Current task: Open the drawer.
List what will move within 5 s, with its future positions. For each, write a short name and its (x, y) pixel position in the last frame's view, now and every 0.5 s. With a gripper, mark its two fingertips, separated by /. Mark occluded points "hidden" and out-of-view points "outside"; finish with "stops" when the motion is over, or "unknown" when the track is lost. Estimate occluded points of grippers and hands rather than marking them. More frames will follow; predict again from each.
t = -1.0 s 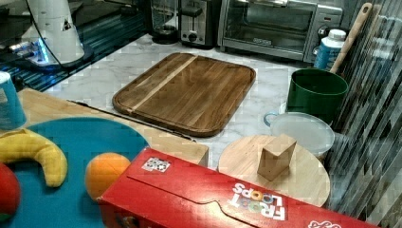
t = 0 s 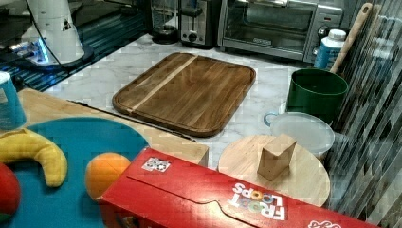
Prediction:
wooden drawer with black handle: (92, 157) (92, 157) (92, 157) (92, 157) (92, 157) (92, 157) (92, 157) (92, 157) (92, 157) (97, 152) (107, 144)
black robot gripper: outside outside (153, 55)/(178, 49) (148, 64)/(174, 56) (144, 72)/(171, 64) (141, 89)/(168, 78) (140, 110)/(166, 96) (135, 119)/(161, 108) (131, 128)/(157, 119) (136, 125)/(161, 119) (147, 116)/(172, 111)

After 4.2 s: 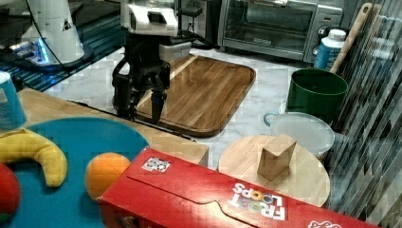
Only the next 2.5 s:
wooden drawer with black handle: (92, 157) (101, 149) (111, 140) (120, 131) (134, 120) (146, 110)
black robot gripper: (129, 131)/(155, 124) (140, 122)/(166, 116) (152, 113)/(176, 108) (163, 103)/(187, 100) (175, 92)/(196, 89) (184, 83)/(203, 80)

